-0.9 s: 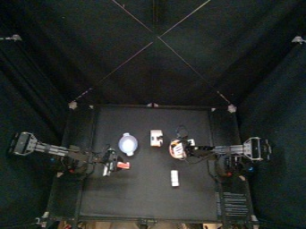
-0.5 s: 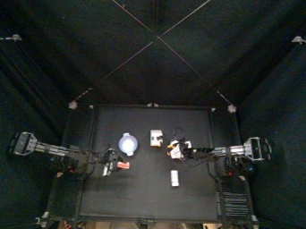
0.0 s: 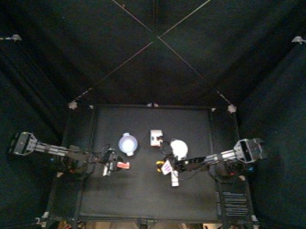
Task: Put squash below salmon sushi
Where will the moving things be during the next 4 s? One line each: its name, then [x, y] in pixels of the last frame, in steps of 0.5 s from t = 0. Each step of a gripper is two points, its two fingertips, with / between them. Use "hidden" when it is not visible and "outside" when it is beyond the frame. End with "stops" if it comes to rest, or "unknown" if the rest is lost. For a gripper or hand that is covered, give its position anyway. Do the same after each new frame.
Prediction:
yellow squash: [161, 166] [147, 175] [137, 182] [131, 183] [126, 184] [124, 184] stops
robot's left gripper: [127, 161]/[125, 171] [127, 161]/[124, 171] [123, 158]/[121, 168] [121, 151]/[121, 161] stops
robot's right gripper: [156, 166]/[162, 160] [142, 179]/[147, 172] [133, 185]/[137, 176] [128, 189]/[129, 178] [124, 190]/[124, 179] [123, 189]/[123, 177] [124, 191]/[125, 179] [127, 191]/[127, 179] [128, 188]/[128, 176]

